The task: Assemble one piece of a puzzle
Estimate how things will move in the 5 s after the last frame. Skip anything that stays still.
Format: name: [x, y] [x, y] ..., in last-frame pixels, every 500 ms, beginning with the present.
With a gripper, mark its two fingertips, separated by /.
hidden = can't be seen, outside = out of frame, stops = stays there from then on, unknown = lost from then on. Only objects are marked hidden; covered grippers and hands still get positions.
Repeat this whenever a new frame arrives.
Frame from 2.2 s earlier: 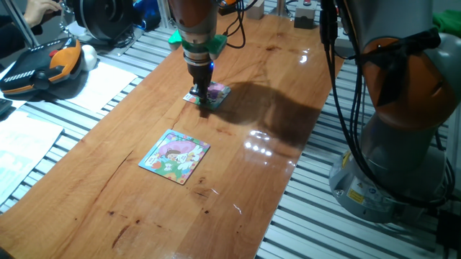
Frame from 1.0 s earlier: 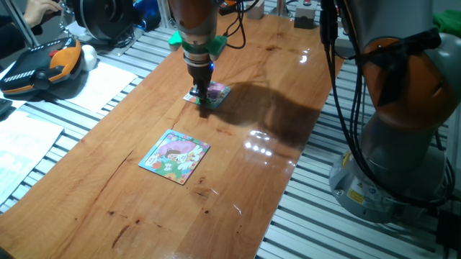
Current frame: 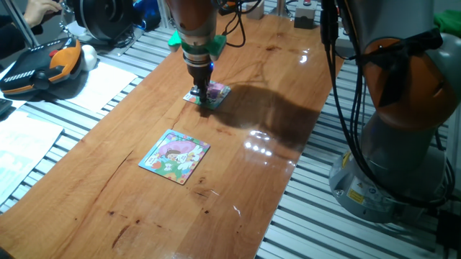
black robot gripper: [201, 101]/[205, 102] [201, 101]/[205, 102] [201, 101]/[205, 102] [201, 101]/[205, 101] [201, 100]/[205, 101] [200, 100]/[205, 100] [200, 99]/[205, 100] [205, 98]/[209, 99] [208, 97]/[212, 98] [208, 98]/[212, 99] [206, 94]/[210, 94]

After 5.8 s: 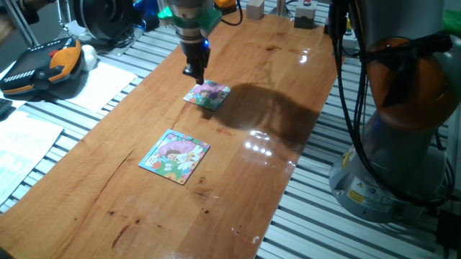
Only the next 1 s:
black robot gripper: [198, 83]/[202, 84] [190, 77]/[194, 78] [187, 70]/[192, 71]

